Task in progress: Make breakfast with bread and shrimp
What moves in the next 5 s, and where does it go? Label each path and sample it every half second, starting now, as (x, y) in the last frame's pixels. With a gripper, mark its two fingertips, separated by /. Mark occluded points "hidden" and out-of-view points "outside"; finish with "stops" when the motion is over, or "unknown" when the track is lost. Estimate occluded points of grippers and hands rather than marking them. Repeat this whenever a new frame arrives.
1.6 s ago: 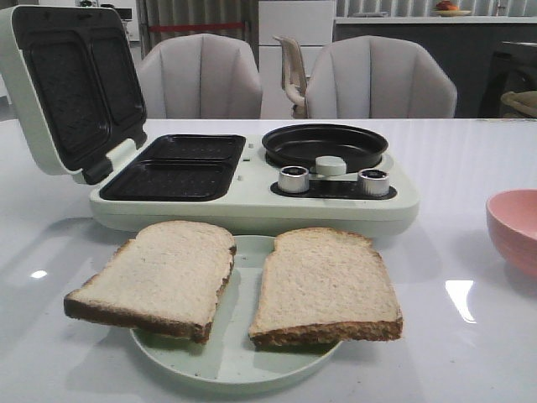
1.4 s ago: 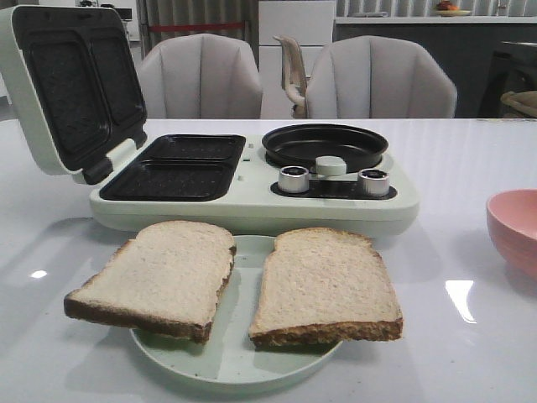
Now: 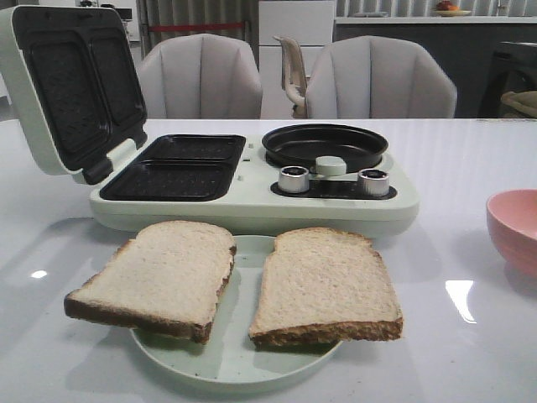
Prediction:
pale bread slice: (155, 279) (155, 279) (155, 279) (155, 279) (155, 278) (156, 276) (157, 274) (157, 264) (158, 207) (181, 99) (196, 113)
robot's left gripper: outside outside outside outside outside (68, 232)/(65, 312) (96, 262)/(86, 326) (103, 266)/(101, 297) (79, 162)/(82, 187) (111, 52)/(116, 72) (160, 78)/(164, 92)

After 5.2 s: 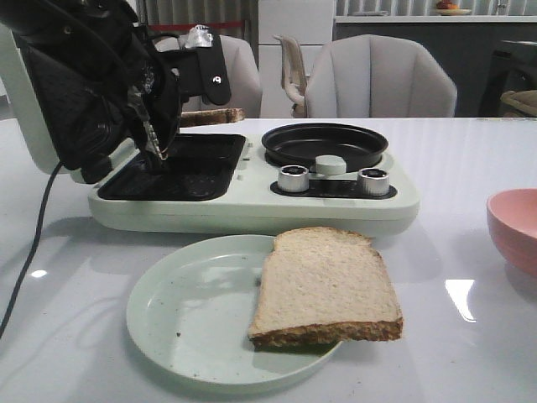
pale bread slice: (201, 118) (199, 128) (196, 138) stops
wheat bread slice: (326, 287) (326, 287) (326, 287) (326, 287) (326, 287) (326, 287) (326, 287) (329, 270) (309, 204) (218, 117) (170, 137)
robot's left gripper: (160, 88)/(164, 101) (153, 90)/(162, 123) (146, 60)/(160, 101) (35, 55)/(82, 89) outside outside stops
robot's right gripper: outside outside outside outside outside (448, 254)/(513, 284) (349, 274)/(400, 299) (347, 281)/(371, 293) (331, 166)/(354, 180) (232, 70)/(252, 85) (179, 113)/(195, 126)

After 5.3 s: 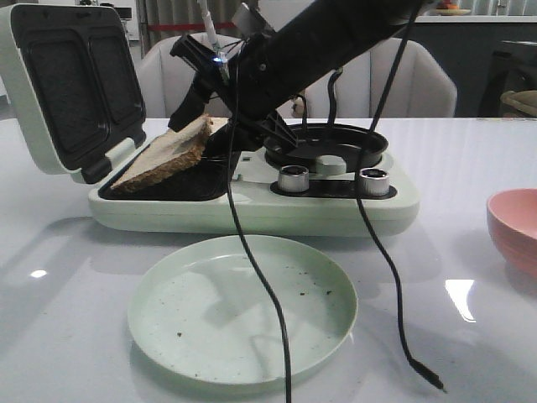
wheat bread slice: (164, 157) (172, 166) (172, 166) (172, 166) (172, 166) (172, 166) (172, 166) (172, 166) (172, 166) hidden hidden
mint green sandwich maker lid: (74, 91) (74, 91) (74, 91) (74, 91) (74, 91) (74, 91) (107, 107) (148, 128) (173, 144) (174, 150) (174, 150)
robot's left gripper: outside outside outside outside outside outside outside (42, 20)/(49, 13) (61, 19)/(68, 12) outside outside
robot's right gripper: (174, 127)/(203, 150) (247, 64)/(286, 77) (467, 24)/(520, 32) outside outside outside outside outside outside outside outside

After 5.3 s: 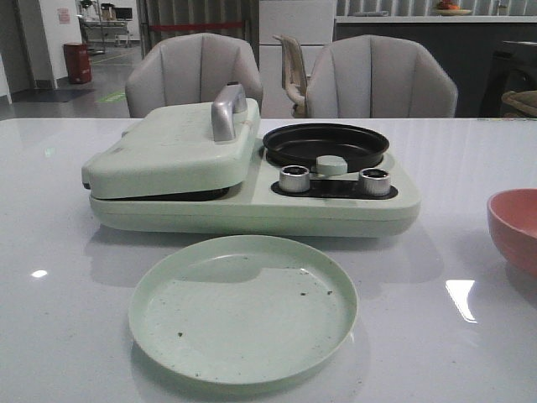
pink bowl: (522, 231) (522, 231) (519, 225) (514, 214) (465, 120) (390, 32) (356, 15) (358, 15) (377, 21) (363, 14) (349, 7)
shrimp: hidden hidden hidden (527, 224) (461, 140) (376, 57) (343, 95) (312, 144) (293, 152) stops
shrimp: hidden hidden hidden (507, 225) (445, 144) (379, 66) (351, 52) (336, 52) (351, 58) (341, 47) (308, 86)
robot's right gripper: outside outside outside outside (524, 73)/outside outside outside outside outside outside outside

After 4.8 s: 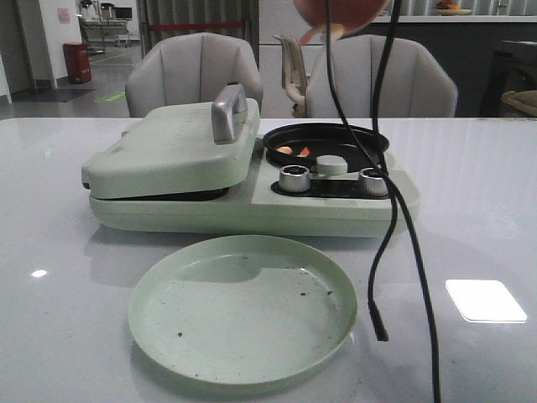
pink bowl: (341, 4) (362, 13) (514, 139) (517, 220) (518, 230) (519, 238) stops
shrimp: (322, 33) (291, 152) stops

